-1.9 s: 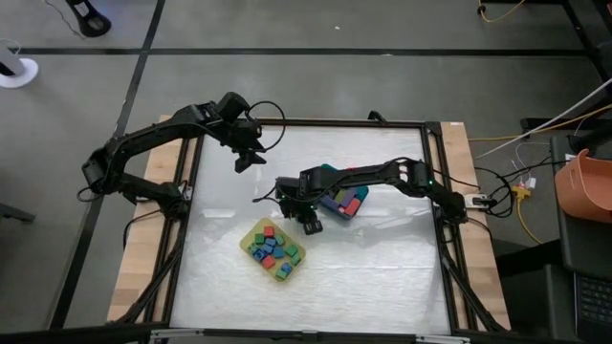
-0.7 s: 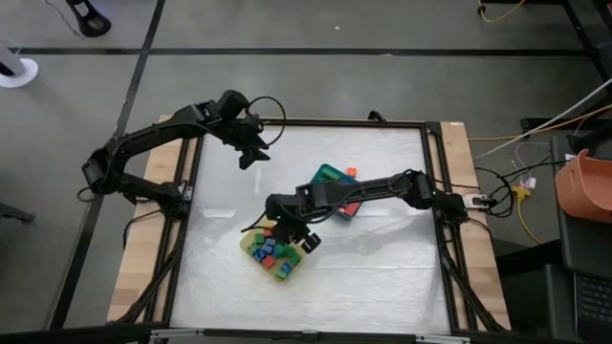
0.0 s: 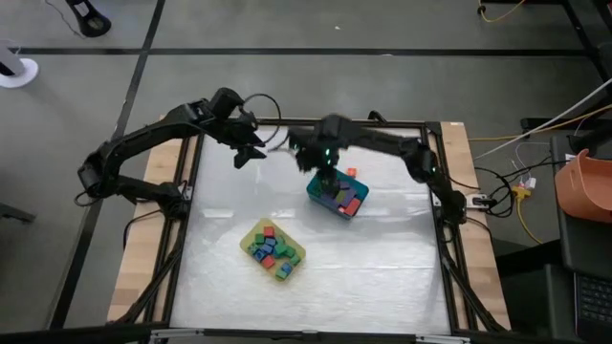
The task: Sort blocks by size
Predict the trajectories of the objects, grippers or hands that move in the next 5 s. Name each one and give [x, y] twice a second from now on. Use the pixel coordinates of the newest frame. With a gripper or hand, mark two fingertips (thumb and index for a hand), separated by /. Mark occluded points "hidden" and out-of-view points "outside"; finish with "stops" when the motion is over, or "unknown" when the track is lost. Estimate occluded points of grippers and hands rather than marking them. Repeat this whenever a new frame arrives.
hand on the right: outside outside [398, 341]/[396, 331] [389, 341]/[386, 329] [375, 341]/[370, 327] [363, 340]/[358, 325] [364, 340]/[359, 324] [364, 339]/[361, 322] [364, 339]/[360, 320] [364, 340]/[360, 320] outside
robot's left gripper: [265, 147]/[266, 157] [237, 145]/[239, 155] [241, 147]/[245, 154] [241, 147]/[245, 154] [241, 147]/[244, 155] [240, 147]/[244, 155] [218, 155]/[221, 165] [236, 165]/[235, 175] [237, 165]/[237, 177] [240, 166]/[242, 177] [242, 167]/[244, 175]
robot's right gripper: [323, 177]/[322, 168] [348, 141]/[350, 134] [357, 146]/[356, 140] [353, 163]/[349, 156] [349, 161]/[345, 154] [344, 159]/[341, 151] [343, 158]/[339, 151] [346, 154]/[342, 147] [345, 151]/[341, 143] [342, 149]/[338, 141] [340, 148]/[337, 140]

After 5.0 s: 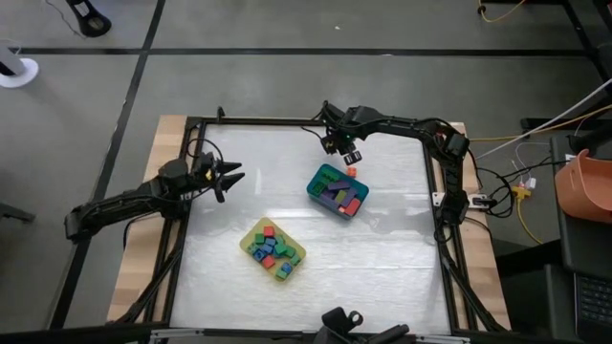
hand on the left: outside [317, 330]/[328, 313] [361, 337]/[370, 334] [357, 337]/[364, 337] [351, 339]/[360, 339] [349, 342]/[360, 342] [352, 342]/[364, 342] [352, 342]/[364, 341] [346, 342]/[356, 341] stops
robot's right gripper: [340, 148]/[337, 140] [339, 151]/[335, 144] [358, 163]/[353, 158] [361, 169]/[351, 163] [361, 177]/[345, 168] [363, 180]/[347, 173] [358, 179]/[346, 175] [358, 170]/[349, 167] [346, 159]/[341, 157] [353, 166]/[344, 161] [356, 171]/[344, 165]

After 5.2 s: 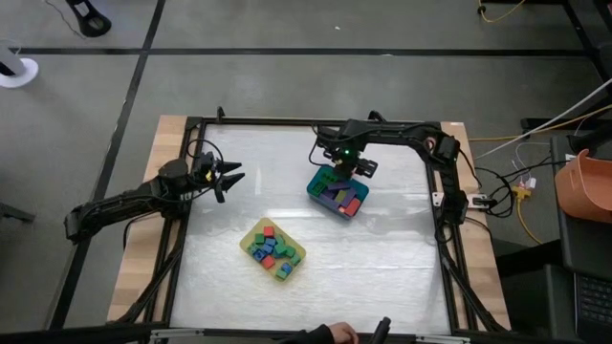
hand on the left: [348, 342]/[358, 341] [351, 342]/[361, 342] [353, 340]/[364, 341] [345, 338]/[356, 340] [323, 342]/[334, 342] outside outside outside outside outside outside
robot's right gripper: [356, 173]/[344, 167] [354, 175]/[344, 170] [354, 171]/[348, 168] [351, 160]/[345, 157] [324, 158]/[316, 154] [296, 194]/[287, 189] [281, 233]/[272, 230] [283, 242]/[269, 237] [299, 220]/[282, 213] [346, 199]/[328, 189] [374, 183]/[356, 173]

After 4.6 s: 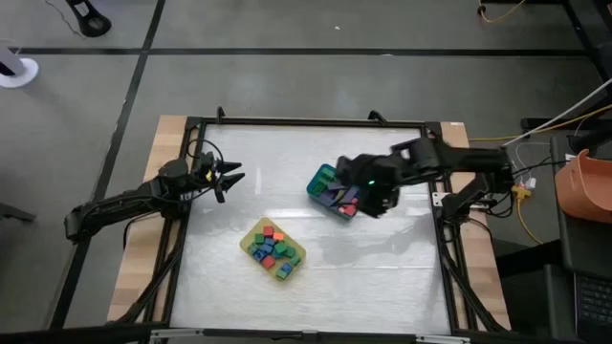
robot's right gripper: [354, 194]/[336, 184] [376, 181]/[358, 171] [383, 182]/[372, 170] [379, 197]/[376, 186] [387, 213]/[386, 203] [385, 199]/[385, 188] stops

